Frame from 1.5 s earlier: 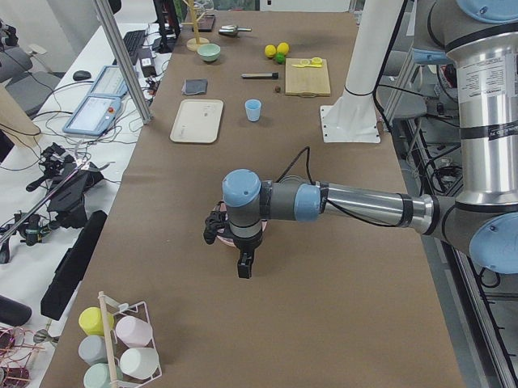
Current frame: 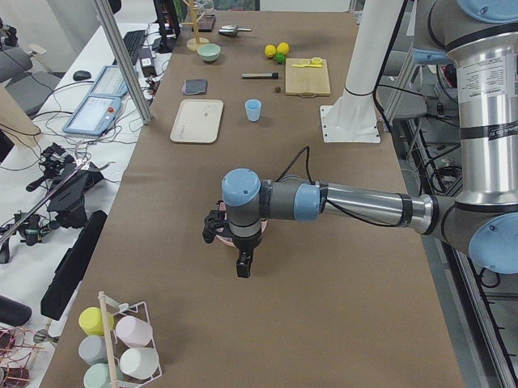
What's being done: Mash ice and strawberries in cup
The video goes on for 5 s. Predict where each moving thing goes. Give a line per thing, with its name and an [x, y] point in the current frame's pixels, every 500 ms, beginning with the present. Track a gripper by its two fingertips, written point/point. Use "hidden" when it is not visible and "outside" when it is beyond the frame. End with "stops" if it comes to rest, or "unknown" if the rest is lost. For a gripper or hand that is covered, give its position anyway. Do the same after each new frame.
robot's left gripper: [246, 275]/[253, 247] [239, 269]/[247, 242] [224, 259]/[236, 234] [208, 235]/[225, 213] [218, 227]/[230, 205] [228, 226]/[238, 205] [233, 229]/[243, 210] [235, 233]/[246, 214] [237, 233]/[248, 215] [238, 232]/[248, 217] [238, 232]/[247, 219]

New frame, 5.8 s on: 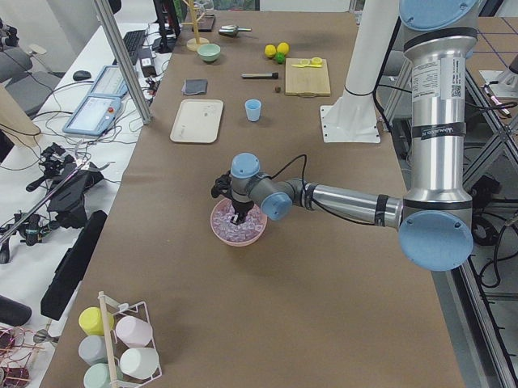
clear ice cube: [231, 226] [231, 226] [231, 226] [230, 225] [229, 222] [227, 219] [220, 198] [221, 174] [236, 143] [249, 116] [253, 105]
robot's left gripper: [242, 222]/[242, 221] [239, 220]/[242, 215] [234, 224]/[244, 209] [233, 225]/[243, 210] [235, 224]/[241, 214] [234, 220]/[237, 215] [226, 204]/[230, 199] [220, 173]/[224, 167] [233, 137]/[235, 131] [249, 115]/[250, 110] [253, 104]/[254, 99]

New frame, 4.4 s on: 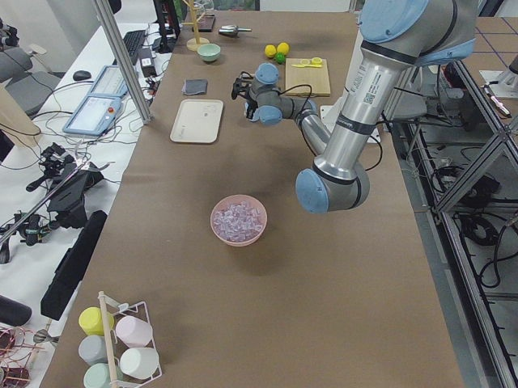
clear ice cube: [248, 118] [252, 106] hidden hidden hidden hidden hidden hidden hidden hidden hidden
robot's left gripper: [247, 118]/[249, 113] [252, 105]/[254, 100] [253, 103]/[255, 98] [254, 103]/[256, 95] [251, 113]/[257, 98] [242, 125]/[251, 112] [226, 157]/[240, 144] [222, 193]/[239, 180] [232, 225]/[247, 210] [236, 231]/[249, 213] [240, 231]/[251, 215]

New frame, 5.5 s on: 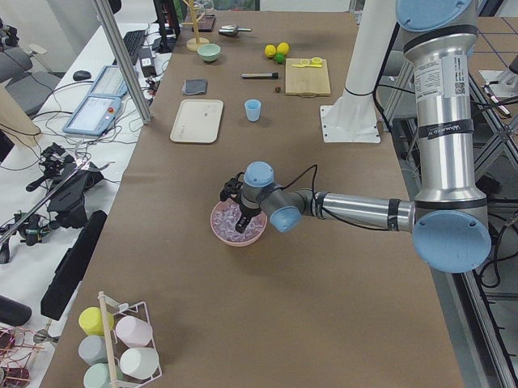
clear ice cube: [240, 230] [240, 230] [240, 229] [240, 227] [233, 211] [223, 190] [230, 162] [243, 131] [252, 109] hidden hidden
robot's left gripper: [241, 231]/[251, 216] [242, 230]/[252, 216] [243, 231]/[251, 218] [244, 227]/[249, 221] [245, 218]/[249, 213] [232, 191]/[236, 185] [229, 149]/[232, 143] [244, 118]/[246, 113] [252, 104]/[254, 99] [256, 101]/[257, 96] [255, 103]/[257, 91]

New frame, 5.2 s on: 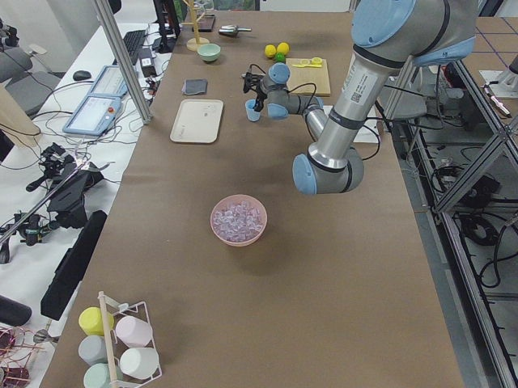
robot's left gripper: [255, 108]/[258, 91] [250, 129]/[255, 114] [238, 162]/[248, 148] [226, 193]/[241, 178] [219, 210]/[236, 196] [217, 218]/[234, 204] [218, 219]/[234, 205] [223, 218]/[238, 202] stops

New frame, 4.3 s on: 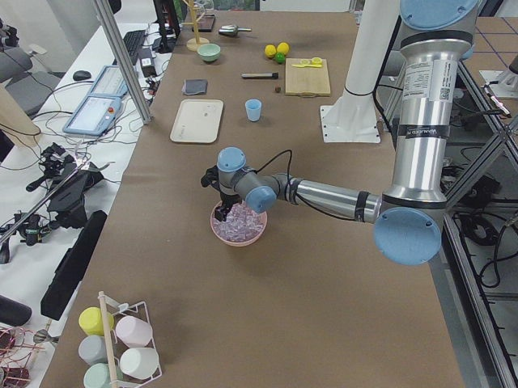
clear ice cube: [220, 221] [220, 221] [220, 218] [220, 215] [220, 206] [219, 190] [218, 175] [222, 158] [234, 139] [246, 121] [253, 108]
robot's left gripper: [224, 220]/[239, 204] [224, 221]/[239, 205] [225, 220]/[237, 206] [228, 215]/[235, 208] [227, 211]/[234, 204] [221, 197]/[228, 189] [217, 178]/[224, 170] [227, 152]/[231, 143] [241, 130]/[244, 122] [251, 115]/[253, 107] [253, 105]/[254, 97]

